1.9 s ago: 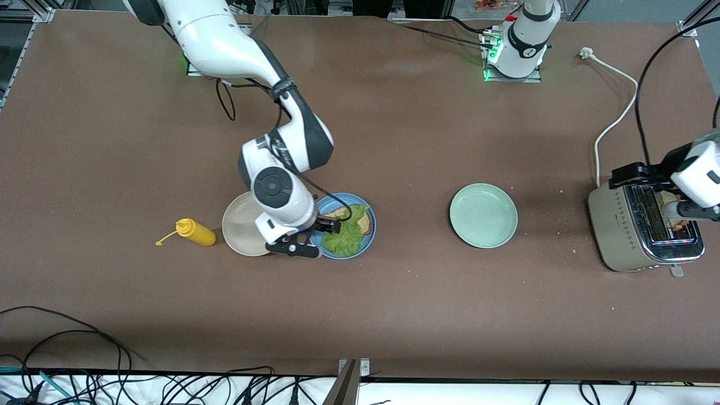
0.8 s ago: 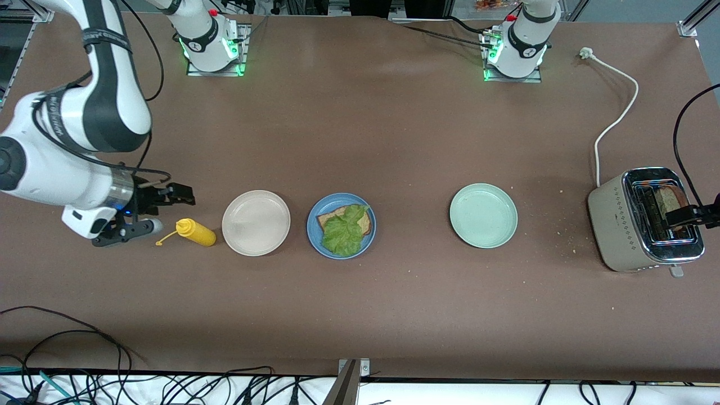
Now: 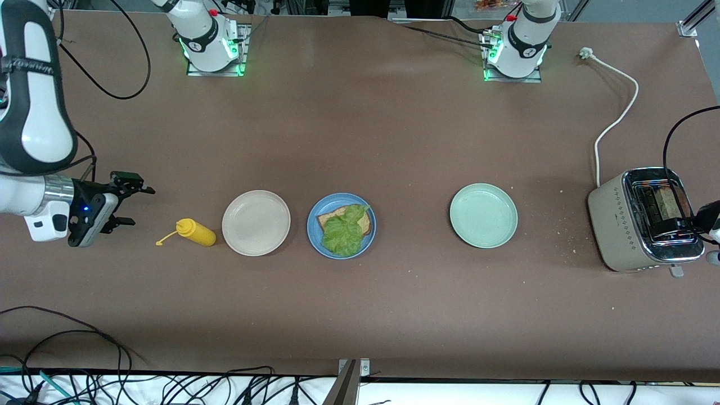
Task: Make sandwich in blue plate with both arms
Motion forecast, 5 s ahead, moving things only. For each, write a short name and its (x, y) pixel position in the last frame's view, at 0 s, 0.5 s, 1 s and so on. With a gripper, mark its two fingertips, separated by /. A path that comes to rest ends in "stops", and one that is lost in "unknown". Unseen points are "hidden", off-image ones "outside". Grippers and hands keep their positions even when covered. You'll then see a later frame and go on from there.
yellow mustard bottle: (193, 232) (193, 232) (193, 232) (193, 232) (193, 233) (193, 236) (192, 240) (191, 244) (191, 246) (227, 244) (246, 231)
toasted bread slice: (667, 209) (667, 209) (667, 209) (667, 209) (668, 206) (670, 198) (672, 190) (629, 179) (592, 173) (585, 174) (584, 175)
robot's left gripper: (654, 233)/(691, 231) (650, 233)/(687, 232) (656, 221)/(694, 219) (655, 205)/(675, 204) (673, 202)/(679, 202) (694, 193)/(699, 193) (682, 178)/(687, 178) (637, 166)/(642, 166) (598, 161)/(602, 161) (591, 163)/(595, 162) (590, 164)/(595, 164)
robot's right gripper: (133, 220)/(152, 192) (145, 231)/(155, 200) (156, 240)/(161, 210) (184, 248)/(188, 218) (193, 254)/(197, 223) (201, 256)/(205, 226) (207, 251)/(209, 234) (204, 252)/(205, 239) (197, 246)/(200, 235) (214, 238)/(219, 228) (233, 230)/(239, 220)

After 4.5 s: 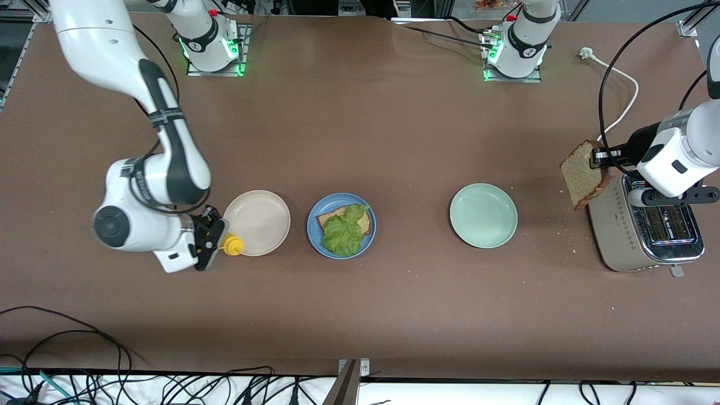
yellow mustard bottle: (228, 244) (247, 231) (262, 218) (274, 211) (284, 210) (287, 210) (283, 211) (262, 217) (247, 221) (211, 226) (196, 230)
toasted bread slice: (585, 174) (584, 175) (583, 175) (582, 176) (581, 177) (581, 177) (580, 177) (551, 177) (488, 178) (417, 186) (370, 201)
robot's left gripper: (591, 163)/(595, 163) (590, 164)/(595, 164) (589, 165)/(593, 165) (589, 165)/(593, 165) (587, 166)/(591, 166) (587, 166)/(591, 166) (586, 166)/(590, 166) (561, 165)/(564, 165) (490, 169)/(494, 169) (420, 176)/(423, 175) (366, 188)/(369, 186)
robot's right gripper: (215, 238)/(220, 228) (234, 229)/(240, 220) (244, 217)/(249, 208) (254, 210)/(258, 201) (260, 210)/(264, 202) (263, 209)/(267, 201) (260, 210)/(264, 202) (239, 215)/(245, 206) (226, 211)/(232, 201) (203, 220)/(206, 209) (198, 230)/(198, 219)

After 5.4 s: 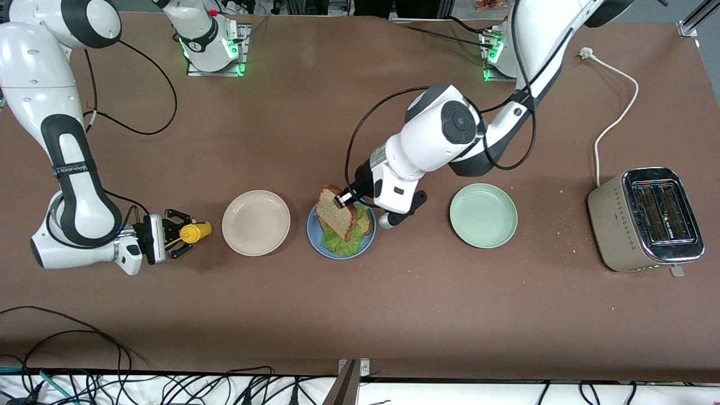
toasted bread slice: (336, 214) (331, 228) (329, 233) (330, 231) (332, 229) (334, 227) (337, 225) stops
robot's left gripper: (336, 203)/(339, 201) (331, 217)/(333, 215) (326, 223)/(329, 222) (329, 219)/(331, 217) (331, 217)/(333, 216) (334, 213)/(336, 212) (341, 209)/(343, 207) (348, 210)/(355, 206) (347, 210)/(369, 198) (363, 212)/(388, 197) (419, 203)/(451, 191)
robot's right gripper: (205, 234)/(204, 224) (208, 235)/(207, 226) (202, 248)/(200, 220) (173, 251)/(172, 221) (141, 247)/(145, 214) (119, 232)/(132, 199) (97, 213)/(124, 186) (102, 197)/(139, 181) (101, 174)/(143, 163) (87, 165)/(132, 157) (82, 166)/(128, 159)

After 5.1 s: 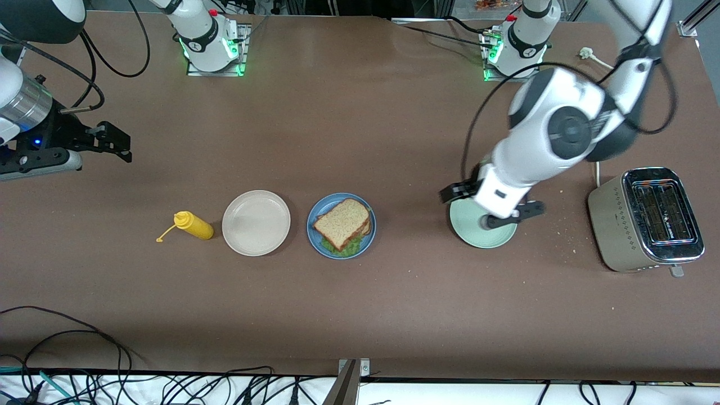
robot's left gripper: (447, 198)/(481, 189) (534, 183)/(574, 181) (581, 169)/(624, 171) (596, 165)/(639, 167) (595, 164)/(638, 166) (603, 164)/(647, 166) (605, 167)/(648, 169) (603, 169)/(648, 171) (604, 169)/(649, 172) (599, 165)/(645, 169) (598, 164)/(644, 168)
robot's right gripper: (82, 166)/(127, 159) (65, 164)/(114, 158) (69, 158)/(118, 152) (87, 153)/(133, 146) (86, 153)/(132, 146) (83, 153)/(129, 146) stops

